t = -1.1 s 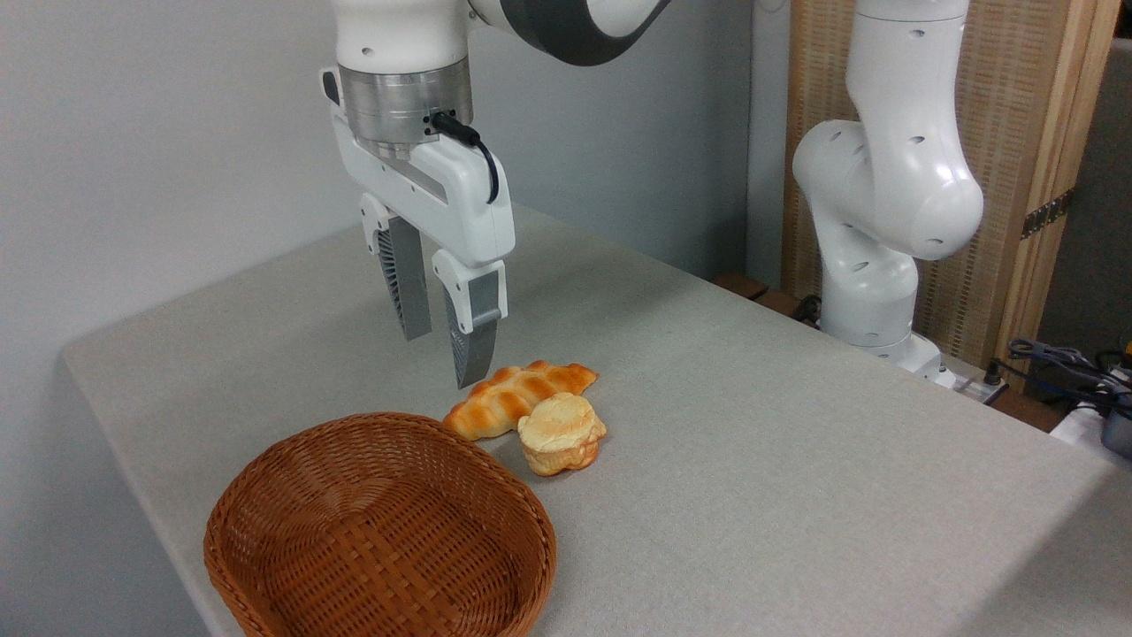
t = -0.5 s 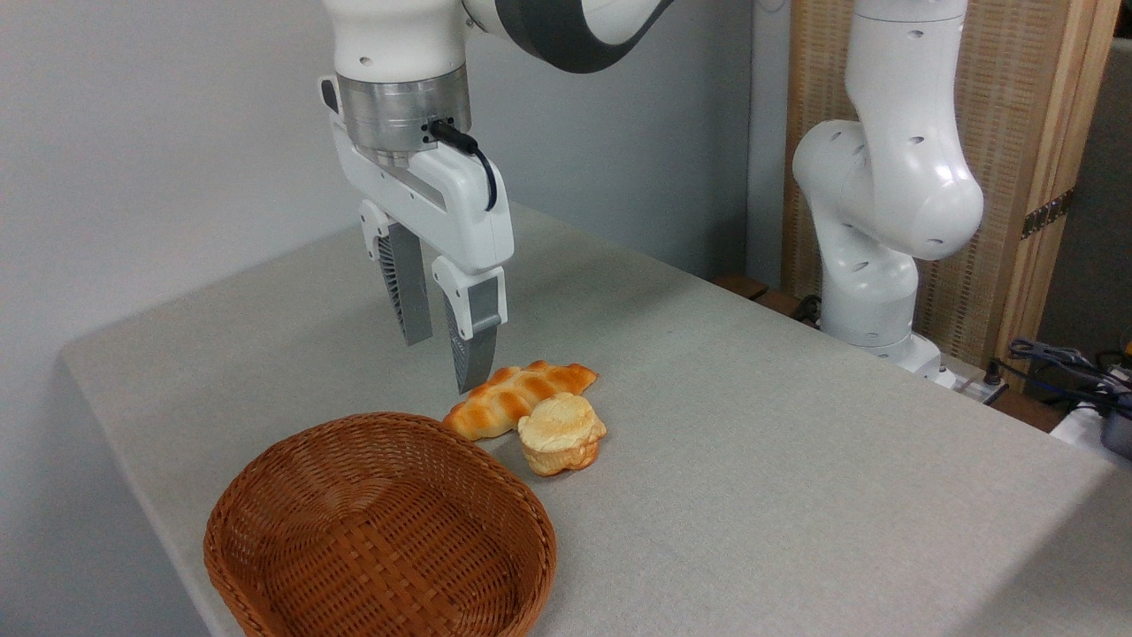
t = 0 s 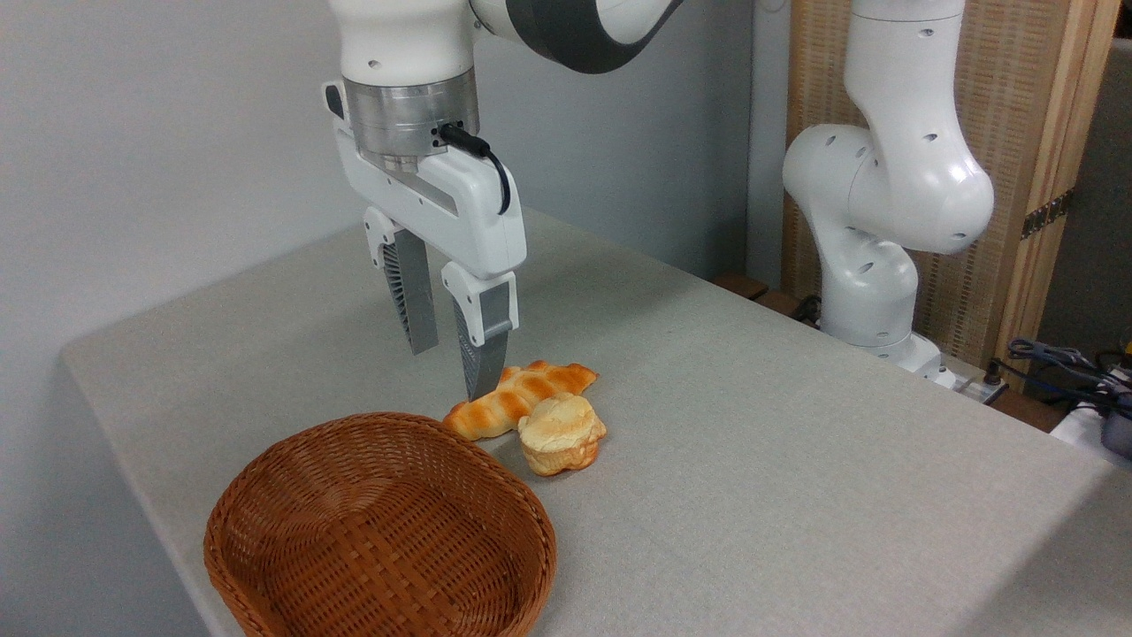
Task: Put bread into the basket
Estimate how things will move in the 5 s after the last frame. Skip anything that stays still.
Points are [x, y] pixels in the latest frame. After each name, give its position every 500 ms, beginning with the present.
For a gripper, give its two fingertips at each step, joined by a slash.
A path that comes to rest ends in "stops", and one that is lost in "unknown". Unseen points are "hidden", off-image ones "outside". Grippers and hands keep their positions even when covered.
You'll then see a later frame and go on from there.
long golden croissant bread: [518, 398] [518, 398] [518, 398] [518, 398] [518, 398] [518, 398] [480, 398] [433, 397] [386, 396] [360, 451] [334, 506]
white gripper with grey fingers: [424, 350]/[481, 396] [424, 350]/[481, 396] [444, 348]/[493, 393] [471, 360]/[508, 403] [470, 380]/[501, 423] [473, 391]/[502, 433] [438, 391]/[465, 429] [392, 388]/[418, 420] [347, 386]/[371, 412] [314, 398]/[350, 441] [281, 410]/[329, 471]

